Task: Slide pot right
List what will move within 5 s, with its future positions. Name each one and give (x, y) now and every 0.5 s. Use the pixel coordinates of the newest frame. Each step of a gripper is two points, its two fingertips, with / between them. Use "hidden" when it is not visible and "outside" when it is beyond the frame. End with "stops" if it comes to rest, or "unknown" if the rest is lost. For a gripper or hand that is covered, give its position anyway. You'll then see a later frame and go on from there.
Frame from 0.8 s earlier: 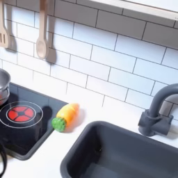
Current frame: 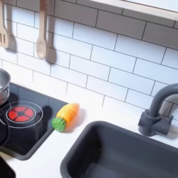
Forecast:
black robot gripper: outside outside (6, 118)/(0, 110) (5, 108)/(0, 100) (8, 95)/(0, 88) (7, 85)/(0, 79) (3, 80)/(0, 74) (2, 82)/(0, 76) (1, 87)/(0, 80) (0, 91)/(0, 84) (0, 95)/(0, 88)

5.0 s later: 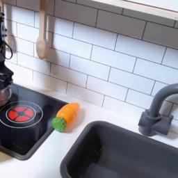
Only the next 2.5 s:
silver metal pot: (4, 89) (7, 92) (9, 97) (13, 103) (16, 107) (17, 108)
black robot gripper: (0, 95)/(0, 88) (1, 99)/(0, 92) (7, 105)/(0, 97) (17, 111)/(0, 103) (24, 117)/(4, 107) (29, 116)/(7, 105)

